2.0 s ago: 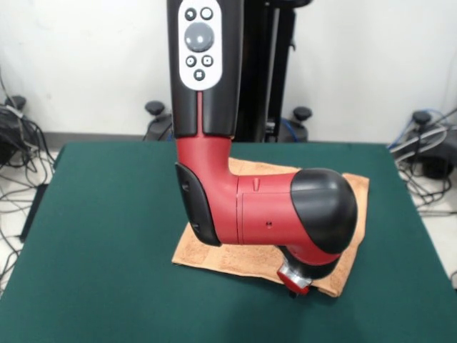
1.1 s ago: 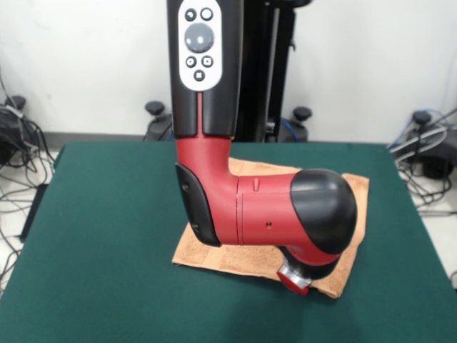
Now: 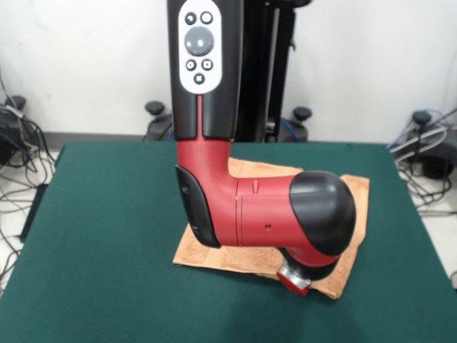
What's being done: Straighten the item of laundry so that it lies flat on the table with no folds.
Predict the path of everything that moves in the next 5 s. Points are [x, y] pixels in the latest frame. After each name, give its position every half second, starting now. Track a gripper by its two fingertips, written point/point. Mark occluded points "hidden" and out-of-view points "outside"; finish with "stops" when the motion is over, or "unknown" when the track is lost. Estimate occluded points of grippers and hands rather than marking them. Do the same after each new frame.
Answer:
orange towel: [277, 225] [277, 223] [277, 222] [276, 222] [275, 222] [274, 222] [272, 222] [271, 222] [270, 222] [269, 222] [266, 222]
gripper: [306, 283]/[306, 283] [307, 274]/[307, 274] [306, 265]/[306, 265] [304, 264]/[304, 264] [297, 262]/[297, 262] [296, 262]/[296, 262] [289, 260]/[289, 260] [287, 259]/[287, 259] [279, 255]/[279, 255] [273, 252]/[273, 252] [262, 249]/[262, 249]

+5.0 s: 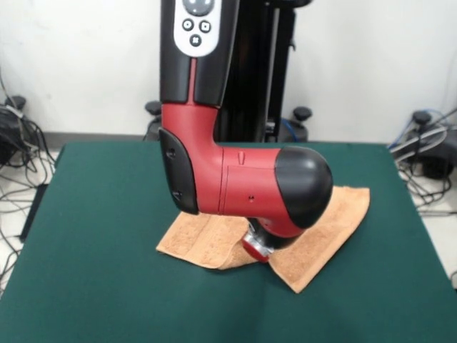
gripper: [262, 249]/[262, 249] [260, 247]/[260, 247] [260, 247]/[260, 247] [265, 240]/[255, 252] [267, 237]/[253, 253] [268, 230]/[254, 247] [272, 223]/[259, 240] [289, 233]/[277, 251] [290, 239]/[278, 256] [287, 242]/[275, 259] [284, 246]/[271, 263]

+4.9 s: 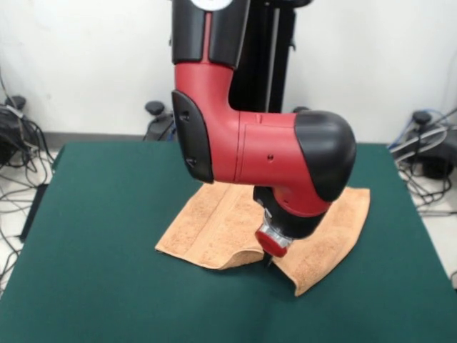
gripper: [284, 243]/[271, 260] [285, 253]/[271, 270] [286, 255]/[271, 272] [284, 264]/[268, 280] [296, 279]/[280, 295] [302, 276]/[286, 292] [308, 276]/[292, 292] [311, 275]/[295, 291] [310, 271]/[294, 287] [310, 265]/[295, 281] [305, 264]/[289, 279]

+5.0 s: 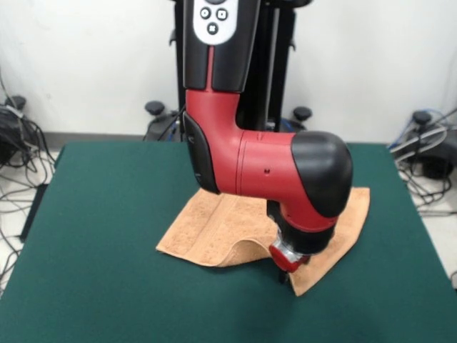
orange towel: [266, 221] [266, 220] [266, 220] [266, 226] [266, 230] [266, 230] [268, 232] stops
gripper: [305, 264]/[290, 279] [292, 269]/[292, 269] [292, 270]/[292, 270] [291, 285]/[291, 285] [293, 299]/[293, 299] [294, 300]/[294, 300] [297, 302]/[297, 302] [301, 302]/[301, 302] stops

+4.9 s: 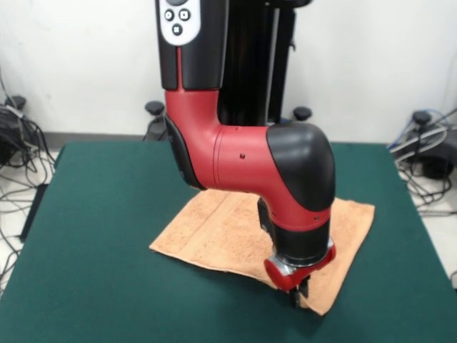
gripper: [304, 303]/[304, 303] [311, 297]/[297, 309] [313, 296]/[295, 311] [315, 284]/[297, 299] [313, 250]/[294, 263] [265, 227]/[244, 237] [234, 209]/[215, 216] [209, 180]/[188, 184] [196, 177]/[196, 177] [194, 175]/[190, 175] [203, 172]/[181, 176]

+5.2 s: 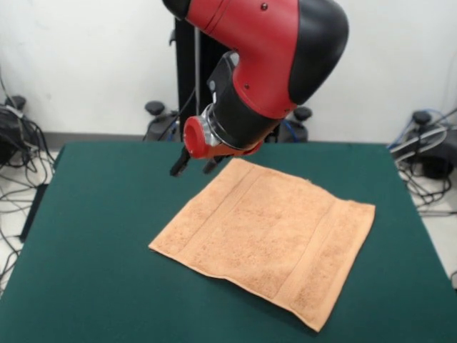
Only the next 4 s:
gripper: [203, 172]/[181, 175] [195, 172]/[189, 173] [192, 172]/[192, 172] [202, 171]/[179, 174] [197, 170]/[174, 173] [186, 172]/[186, 172] [191, 171]/[181, 173] [197, 170]/[174, 173] [203, 174]/[179, 177]

